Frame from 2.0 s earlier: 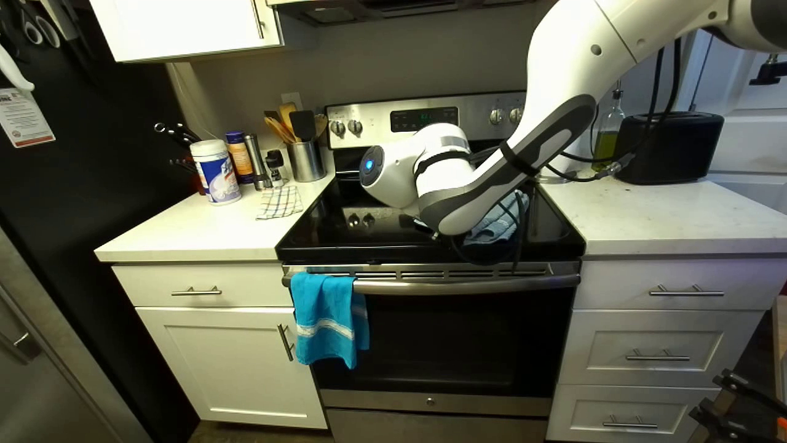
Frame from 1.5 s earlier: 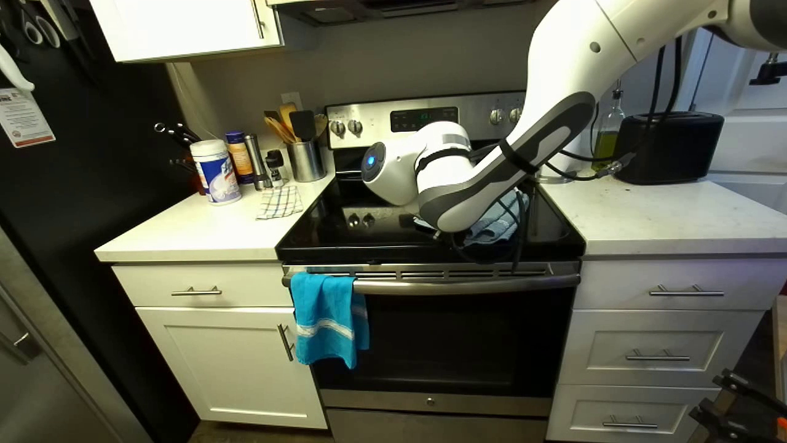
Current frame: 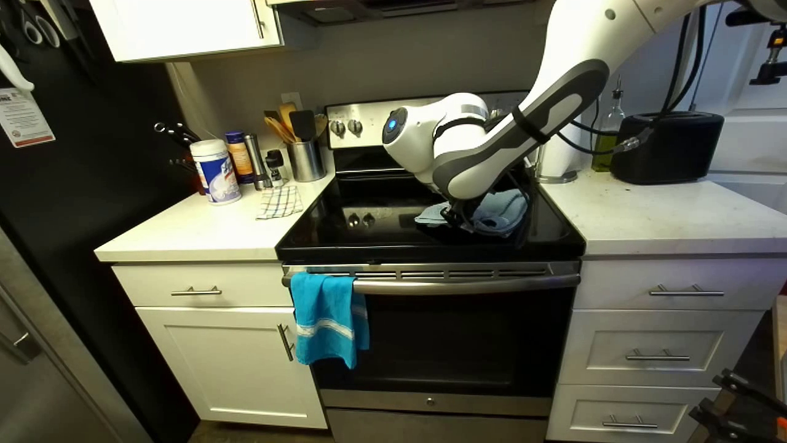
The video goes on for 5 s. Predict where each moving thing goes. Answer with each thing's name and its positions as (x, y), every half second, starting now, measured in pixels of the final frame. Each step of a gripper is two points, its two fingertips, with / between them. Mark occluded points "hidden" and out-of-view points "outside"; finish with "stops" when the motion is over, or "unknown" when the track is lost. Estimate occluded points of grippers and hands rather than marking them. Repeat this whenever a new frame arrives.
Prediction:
gripper: (491, 192)/(471, 222) (492, 190)/(480, 207) (490, 200)/(489, 202) (493, 206)/(486, 216) (495, 204)/(478, 229) (492, 203)/(472, 233) (489, 208)/(469, 237) (492, 205)/(471, 233) (489, 209)/(469, 237) (484, 206)/(464, 235) (480, 207)/(461, 236)

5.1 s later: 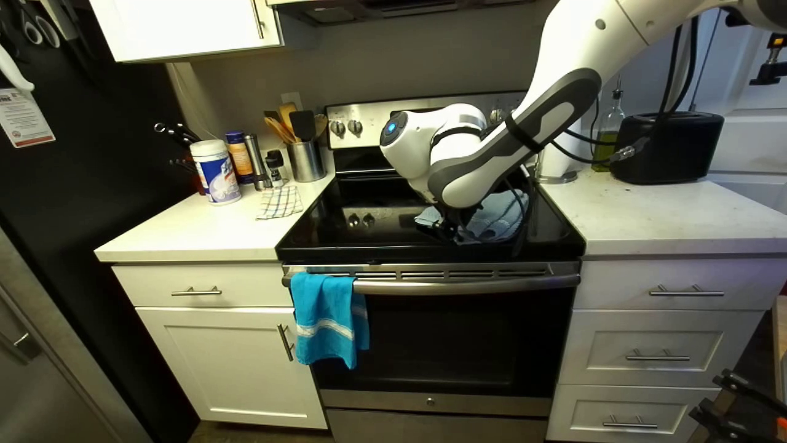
gripper: (479, 208)/(461, 237) (476, 208)/(460, 237) (479, 209)/(462, 237) (482, 208)/(465, 236) (485, 206)/(468, 234) (489, 201)/(472, 228) (488, 191)/(470, 218) (486, 188)/(469, 213) (481, 197)/(473, 209) (467, 221)/(466, 223) (469, 218)/(468, 220)

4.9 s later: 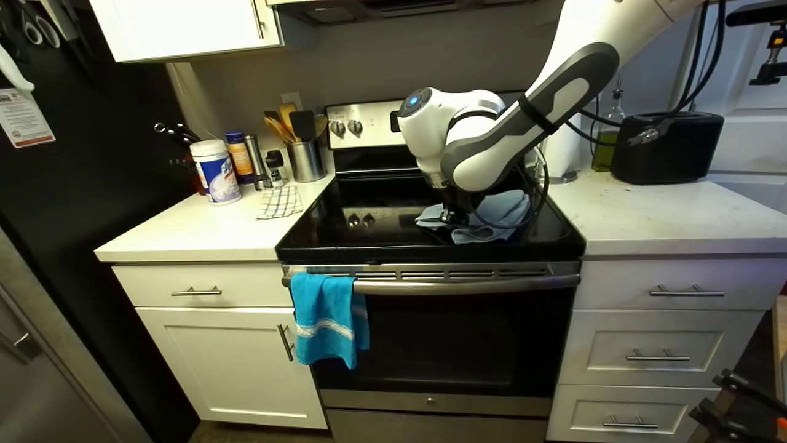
light blue towel: (478, 215) (485, 200) (490, 157) (501, 123) (501, 133) (496, 137) (489, 131) (486, 124) (489, 116) (491, 114) (480, 126)
gripper: (469, 221)/(468, 222) (479, 171)/(478, 173) (498, 83)/(496, 85) (517, 5)/(515, 7) outside outside outside outside outside outside outside

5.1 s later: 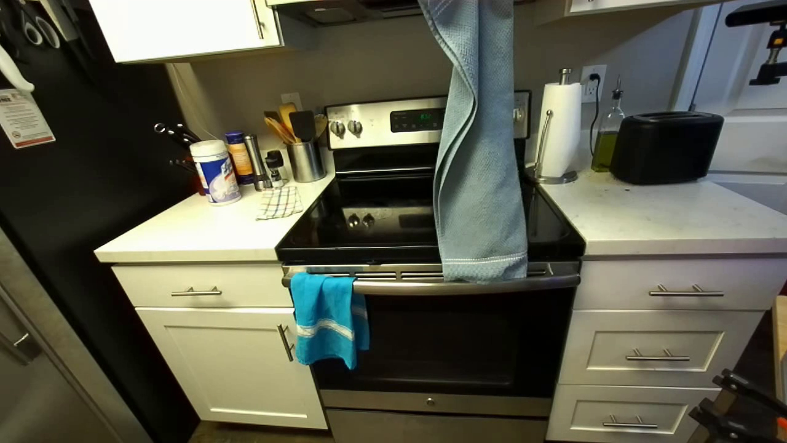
light blue towel: (477, 130) (469, 143) (469, 130) (461, 131) (446, 141) (438, 147) (422, 148) (407, 149) (397, 164) (396, 197) (402, 212)
gripper: outside outside outside outside outside outside outside outside (378, 32)/(376, 32) (390, 78)/(387, 79) (405, 86)/(403, 87)

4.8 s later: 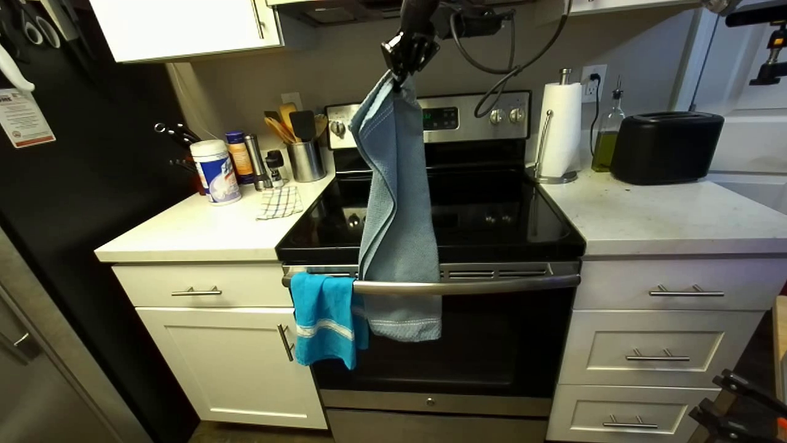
light blue towel: (397, 213) (410, 212) (421, 240) (421, 278) (429, 310) (445, 330) (450, 340) (445, 327) (444, 334) (443, 341) (443, 341)
gripper: (398, 89)/(396, 90) (414, 87)/(412, 87) (411, 126)/(409, 127) (408, 200)/(407, 201) (449, 273)/(448, 276) (479, 346)/(478, 350) (482, 358)/(481, 362) (470, 334)/(469, 338) (475, 329)/(469, 348) (473, 298)/(456, 337) (477, 285)/(452, 323)

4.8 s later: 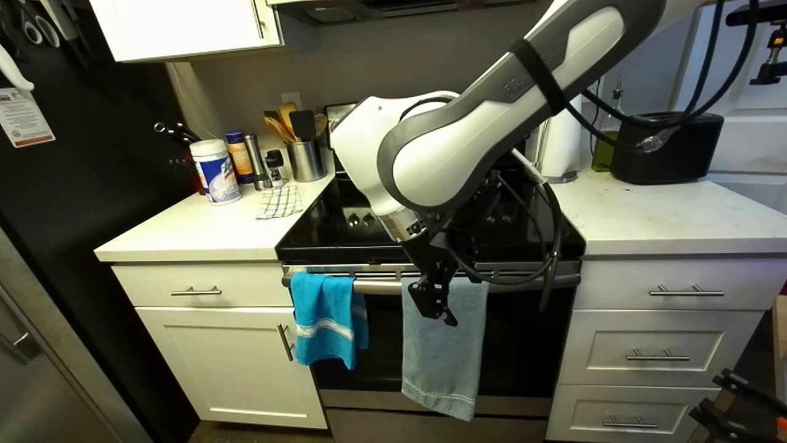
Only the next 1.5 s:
gripper: (476, 282)/(453, 321) (472, 290)/(441, 329) (454, 274)/(414, 306) (443, 256)/(401, 282)

